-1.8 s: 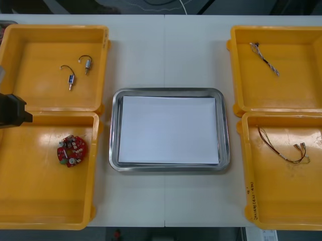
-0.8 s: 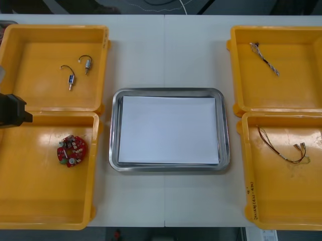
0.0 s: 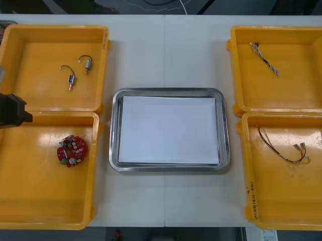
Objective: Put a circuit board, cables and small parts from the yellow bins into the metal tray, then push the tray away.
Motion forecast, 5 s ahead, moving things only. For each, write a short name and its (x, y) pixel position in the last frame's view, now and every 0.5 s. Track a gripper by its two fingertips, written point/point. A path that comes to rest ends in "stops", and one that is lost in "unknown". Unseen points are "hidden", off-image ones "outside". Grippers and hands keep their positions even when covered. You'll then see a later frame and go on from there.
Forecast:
left gripper: (32, 115)/(32, 122) (32, 115)/(32, 122) (32, 115)/(32, 122) (32, 117)/(32, 123) (32, 118)/(32, 125) (38, 127)/(37, 133) (45, 135)/(42, 141) (53, 142)/(52, 149) (63, 149)/(64, 157) (68, 152)/(71, 163) (68, 153)/(72, 166)
right gripper: outside outside outside outside outside outside (301, 148)/(304, 155) (296, 151)/(298, 158) (288, 157)/(288, 165) (286, 158)/(284, 167) (288, 158)/(283, 168)

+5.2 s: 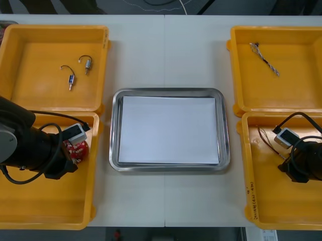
round red circuit board: (73, 151) (74, 151) (75, 152) (75, 154) (70, 154) (46, 142) (51, 137) (89, 128) (119, 127) (133, 134) (139, 140)
red, yellow and black cable: (284, 150) (284, 150) (288, 148) (306, 140) (321, 128) (320, 123) (315, 126) stops
left gripper: (68, 153)/(72, 167) (70, 154)/(74, 167) (71, 156)/(75, 167) (70, 158)/(73, 166) (65, 159)/(68, 166) (44, 147)/(46, 154) (50, 142)/(53, 149) (91, 133)/(93, 141) (122, 132)/(125, 139) (138, 139)/(140, 146) (143, 144)/(146, 152)
right gripper: (288, 158)/(283, 169) (289, 159)/(286, 165) (293, 157)/(292, 160) (311, 148)/(309, 152) outside outside outside outside outside outside outside

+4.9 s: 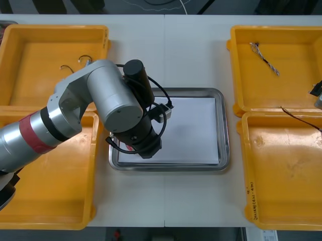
red, yellow and black cable: (313, 126) (313, 126) (313, 126) (285, 120) (251, 117) (225, 117) hidden hidden hidden hidden (189, 136)
left gripper: (143, 144)/(145, 151) (143, 144)/(146, 153) (139, 140)/(146, 153) (127, 114)/(134, 124) (112, 90)/(119, 99) (97, 78)/(103, 86) (87, 75)/(94, 82) (78, 72)/(85, 79) (71, 69)/(78, 76) (69, 69)/(77, 75) (69, 75)/(78, 80)
right gripper: outside outside outside outside (268, 119)/(267, 122) (237, 121)/(237, 125) (223, 129)/(223, 132) (209, 136)/(209, 140) (201, 141)/(201, 144) (201, 138)/(201, 148) (200, 134)/(200, 146)

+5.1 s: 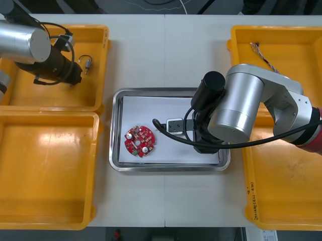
small blue solenoid with wire: (70, 78) (70, 78) (70, 78) (72, 79) (65, 76) (63, 73) (82, 80) (107, 90) hidden hidden hidden
left gripper: (69, 77)/(79, 82) (70, 77)/(80, 81) (70, 79)/(77, 82) (70, 80)/(77, 82) (64, 76)/(70, 79) (61, 73)/(68, 76) (81, 80)/(87, 83) (112, 95)/(118, 99) (130, 107)/(136, 110) (134, 116)/(139, 120) (133, 116)/(140, 121)
right gripper: (200, 134)/(200, 146) (204, 124)/(203, 136) (226, 108)/(223, 120) (258, 95)/(255, 103) (278, 84)/(279, 91) (289, 76)/(292, 82) (289, 65)/(293, 71) (284, 54)/(287, 60) (279, 50)/(281, 56) (268, 52)/(269, 59) (266, 55)/(265, 62)

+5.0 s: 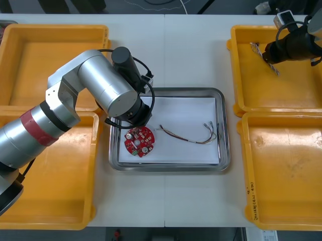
white and black twisted cable: (264, 59) (264, 59) (263, 59) (265, 59) (274, 58) (283, 58) (269, 56) (239, 54) (214, 88) (194, 106) (188, 112)
left gripper: (133, 116)/(140, 121) (127, 106)/(135, 110) (121, 95)/(130, 99) (113, 84)/(123, 89) (101, 76)/(111, 80) (88, 68)/(99, 71) (82, 64)/(92, 67) (79, 64)/(89, 66) (82, 64)/(91, 66) (84, 64)/(92, 65) (85, 64)/(91, 65)
right gripper: (266, 55)/(265, 62) (266, 57)/(264, 63) (266, 59)/(264, 63) (268, 60)/(266, 63) (278, 58)/(276, 61) (287, 56)/(286, 59) (273, 53)/(272, 57) (243, 51)/(242, 54) (218, 84)/(216, 87) (198, 103)/(197, 107) (191, 111)/(190, 114)

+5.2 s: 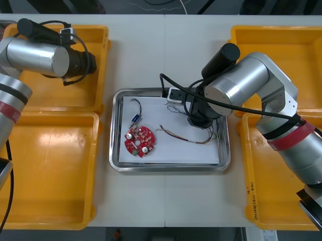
small silver solenoid with wire: hidden hidden (77, 64) (82, 67) (87, 71) hidden (146, 91) (147, 98) (147, 106) (145, 112) (145, 112)
left gripper: (85, 64)/(91, 65) (82, 64)/(88, 66) (76, 64)/(82, 65) (81, 67)/(87, 69) (86, 71)/(92, 73) (114, 82)/(120, 84) (139, 90)/(146, 92) (145, 98)/(151, 100) (145, 106)/(151, 108) (142, 111)/(150, 113) (140, 107)/(151, 110)
right gripper: (191, 113)/(189, 116) (197, 109)/(194, 119) (214, 106)/(211, 116) (258, 103)/(258, 112) (302, 101)/(305, 107) (315, 109)/(316, 116) (318, 120)/(318, 127) outside outside outside outside

